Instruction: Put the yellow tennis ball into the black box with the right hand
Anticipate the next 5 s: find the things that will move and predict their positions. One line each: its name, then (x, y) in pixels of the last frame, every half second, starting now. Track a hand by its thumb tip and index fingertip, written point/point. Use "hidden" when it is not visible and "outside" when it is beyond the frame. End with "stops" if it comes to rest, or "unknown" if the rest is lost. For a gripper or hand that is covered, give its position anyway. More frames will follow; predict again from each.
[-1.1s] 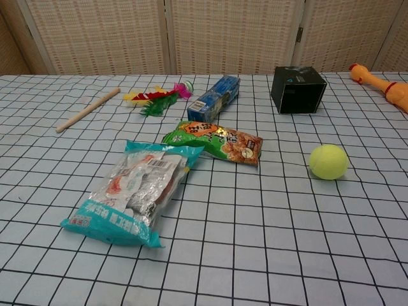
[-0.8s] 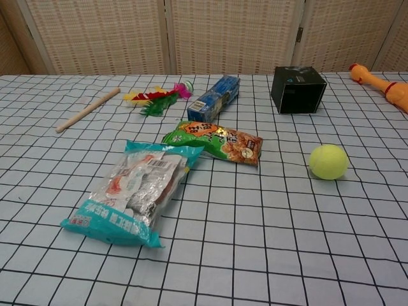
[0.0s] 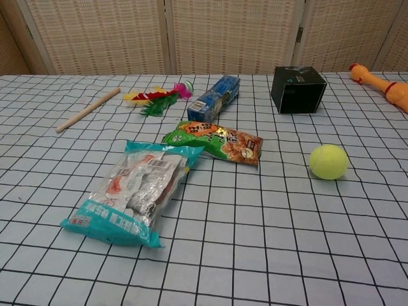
yellow tennis ball: (329, 162) (329, 162) (329, 162) (329, 162) (322, 150) (317, 138) (310, 127) (308, 119) (305, 113) (300, 109) (291, 97)
right robot hand: outside (407, 198)/(407, 187) (381, 203)/(372, 199) (352, 198)/(345, 194) (340, 190)/(334, 185) (328, 180)/(323, 177) (316, 157)/(310, 153) (317, 146)/(313, 143) (320, 135)/(315, 132) (314, 127)/(308, 126) (305, 138)/(292, 99)

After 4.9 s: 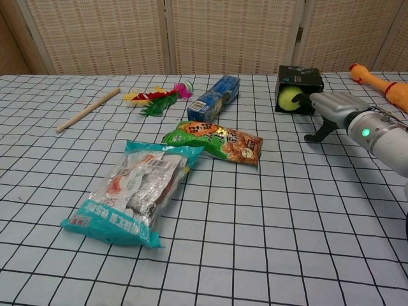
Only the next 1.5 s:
right robot hand: (305, 138)/(293, 101) (304, 141)/(291, 94) (315, 124)/(309, 90) outside

